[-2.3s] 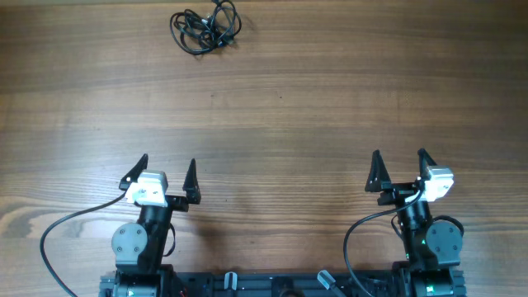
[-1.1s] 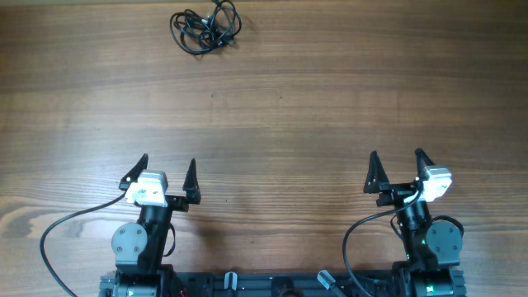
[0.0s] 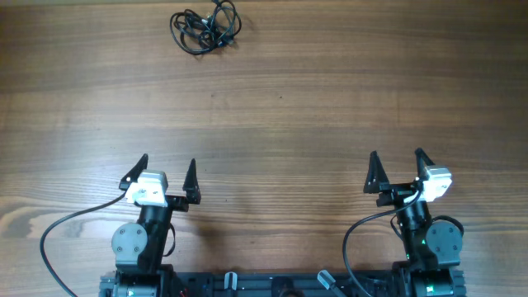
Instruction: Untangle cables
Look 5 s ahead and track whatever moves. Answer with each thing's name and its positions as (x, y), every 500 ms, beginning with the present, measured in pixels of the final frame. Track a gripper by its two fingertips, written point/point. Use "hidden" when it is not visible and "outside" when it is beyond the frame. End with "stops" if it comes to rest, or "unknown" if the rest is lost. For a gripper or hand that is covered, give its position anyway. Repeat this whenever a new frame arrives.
long black cable: (210, 26) (210, 26) (210, 26) (210, 26) (210, 26) (211, 27) (212, 27) (212, 31) (223, 87) (239, 93) (243, 92)
black cable with gold plug: (204, 30) (204, 30) (204, 30) (204, 30) (204, 30) (204, 30) (205, 30) (205, 35) (215, 94) (226, 104) (229, 103)
thin black cable: (206, 31) (206, 31) (206, 31) (206, 31) (206, 31) (206, 32) (207, 32) (207, 36) (217, 95) (228, 106) (229, 105)
robot's left gripper: (147, 156)/(191, 160) (147, 156)/(191, 160) (146, 156)/(191, 160) (138, 156)/(187, 165) (136, 99)/(187, 96) (192, 32)/(194, 32) (188, 29)/(207, 22) (205, 46)/(205, 46) (221, 75)/(222, 75) (220, 105)/(261, 101) (179, 94)/(224, 85)

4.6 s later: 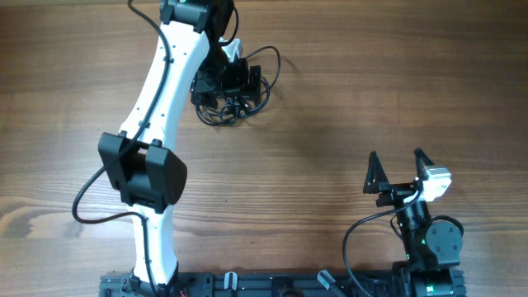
long black cable: (243, 92) (243, 92) (243, 92) (243, 92) (243, 92) (243, 92) (243, 92) (243, 92) (250, 108) (264, 116) (267, 117)
black cable with gold plug: (229, 103) (229, 103) (229, 103) (229, 103) (229, 103) (229, 103) (229, 103) (229, 103) (239, 122) (256, 132) (260, 134)
thin black cable: (229, 105) (229, 105) (229, 105) (229, 105) (229, 105) (229, 105) (229, 105) (229, 105) (241, 123) (257, 131) (261, 133)
robot's left gripper: (219, 106)/(260, 101) (177, 96)/(222, 87) (177, 97)/(222, 87) (177, 97)/(222, 87) (177, 97)/(221, 87) (177, 97)/(221, 87) (177, 97)/(221, 87) (177, 97)/(221, 87) (177, 97)/(221, 87) (178, 95)/(222, 85) (205, 87)/(229, 82)
robot's right gripper: (373, 153)/(415, 150) (373, 153)/(415, 150) (373, 153)/(415, 150) (362, 159)/(394, 153) (353, 122)/(386, 122) (329, 82)/(351, 94) (264, 93)/(285, 101) (260, 104)/(265, 107) (265, 117)/(265, 117) (286, 115)/(286, 116) (290, 117)/(290, 117)

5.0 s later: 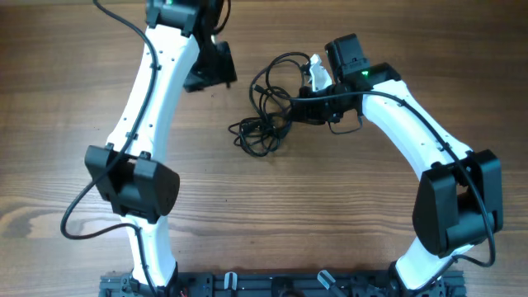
long black cable: (267, 117) (270, 119) (273, 119) (275, 120) (275, 121) (275, 121) (275, 124) (288, 115) (298, 119) (290, 132) (286, 134)
black cable with gold plug: (260, 134) (263, 134) (267, 134) (269, 134) (269, 137) (267, 137) (258, 139) (235, 130) (230, 134) (234, 140) (238, 141)
thin black cable: (261, 133) (264, 134) (268, 134) (271, 134) (271, 136) (270, 136) (268, 137) (273, 129) (275, 134) (274, 143) (274, 143)
robot's left gripper: (205, 87)/(229, 82) (234, 132)/(253, 126) (249, 133)/(263, 130) (250, 120)/(266, 118) (261, 133)/(262, 133) (255, 133)/(255, 133) (227, 134)/(227, 134) (160, 123)/(160, 123) (144, 135)/(144, 135) (169, 134)/(174, 128) (184, 132)/(206, 114)
robot's right gripper: (290, 117)/(290, 117) (292, 117)/(292, 117) (295, 119)/(295, 119) (294, 119)/(295, 119) (294, 121)/(297, 121) (285, 121)/(306, 124) (306, 114)/(306, 114) (330, 90)/(330, 90) (377, 103)/(377, 103) (338, 136)/(338, 136) (323, 129)/(346, 136)

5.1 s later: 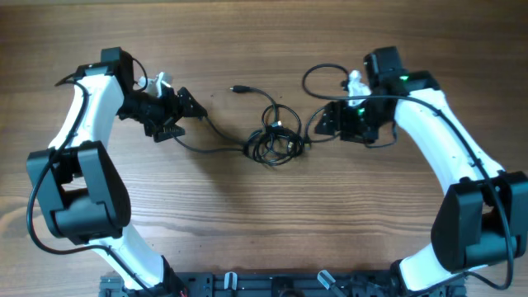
long black cable: (285, 134) (285, 134) (285, 135) (285, 135) (285, 135) (285, 135) (285, 136) (284, 137) (283, 138) (281, 138) (273, 134)
black cable with gold plug: (239, 141) (241, 141) (239, 141) (239, 141) (241, 142) (241, 143) (240, 143) (239, 144) (239, 144) (242, 146) (255, 156)
robot's left gripper: (186, 131)/(207, 114) (208, 134)/(237, 121) (149, 138)/(186, 122) (199, 113)/(207, 110) (239, 139)/(242, 138) (253, 150)/(256, 149) (252, 153)/(254, 153) (237, 162)/(238, 161) stops
robot's right gripper: (316, 131)/(340, 137) (281, 140)/(310, 138) (273, 134)/(302, 132) (262, 142)/(281, 141) (263, 136)/(276, 138) (269, 135)/(273, 135) (270, 137)/(270, 137) (263, 138)/(263, 138) (259, 139)/(265, 140) (254, 136)/(254, 136) (259, 117)/(259, 117)

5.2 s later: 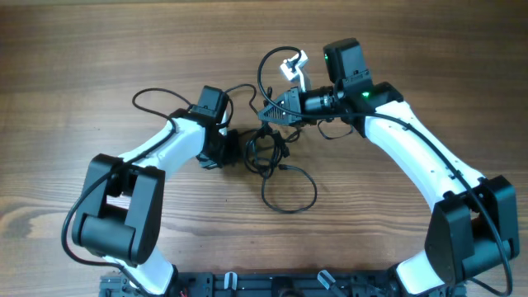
long black cable: (270, 132) (273, 126) (275, 125) (273, 125) (254, 123) (246, 120) (275, 122) (318, 132) (356, 152) (363, 158) (363, 158)
black cable with gold plug: (260, 160) (262, 157) (264, 155) (265, 155) (222, 160) (183, 163) (178, 161) (180, 159) (183, 159) (188, 157) (192, 154)
thin black cable: (268, 147) (270, 142) (271, 140) (267, 136) (231, 136) (197, 137) (189, 137) (190, 135) (195, 132) (199, 130) (202, 129)
robot's left gripper: (235, 160)/(235, 160) (206, 131)/(224, 120) (247, 144)/(262, 146) (244, 145)/(244, 145) (173, 152)/(173, 152) (150, 163)/(150, 162) (144, 164)/(144, 164) (146, 161)/(146, 161) (151, 158)/(151, 158) (157, 154)/(157, 154) (161, 152)/(161, 152)
robot's right gripper: (259, 116)/(260, 116) (262, 110)/(262, 110) (262, 110)/(262, 110) (263, 113)/(263, 113) (264, 114)/(264, 114) (298, 115)/(298, 115) (375, 82)/(375, 82) (462, 117)/(463, 117) (508, 137)/(526, 162) (398, 99)/(429, 113) (273, 100)/(304, 98)

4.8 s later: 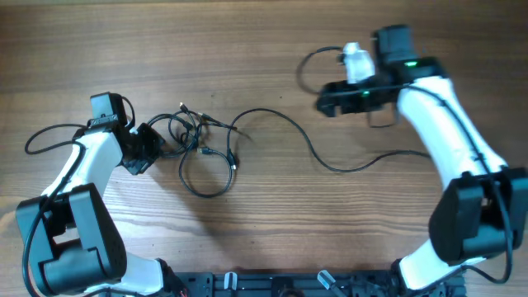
long black cable: (363, 158) (363, 158) (356, 153) (351, 130) (419, 156) (474, 143) (482, 105) (457, 99) (446, 95) stops
black cable with gold plug: (192, 154) (192, 154) (192, 154) (192, 154) (192, 154) (192, 154) (193, 154) (194, 153) (194, 153) (195, 153) (204, 153)
thin black cable: (202, 129) (202, 129) (203, 129) (205, 128) (205, 128) (205, 128) (205, 128) (205, 127) (205, 127) (206, 126) (216, 126)
robot's left gripper: (161, 152)/(161, 152) (161, 152)/(161, 152) (161, 152)/(161, 152) (161, 152)/(161, 152) (161, 152)/(161, 152) (161, 152)/(161, 152) (162, 153)/(162, 152) (161, 152)/(162, 152) (162, 152)/(162, 151) (164, 151)/(165, 151) (176, 148)/(177, 147)
robot's right gripper: (311, 105)/(341, 101) (227, 111)/(257, 116) (236, 114)/(238, 115) (249, 70)/(249, 70) (330, 108)/(330, 108) (455, 76)/(455, 76) outside (445, 24)/(490, 37) (447, 105)/(479, 122) (465, 134)/(465, 135) (454, 137)/(469, 154)

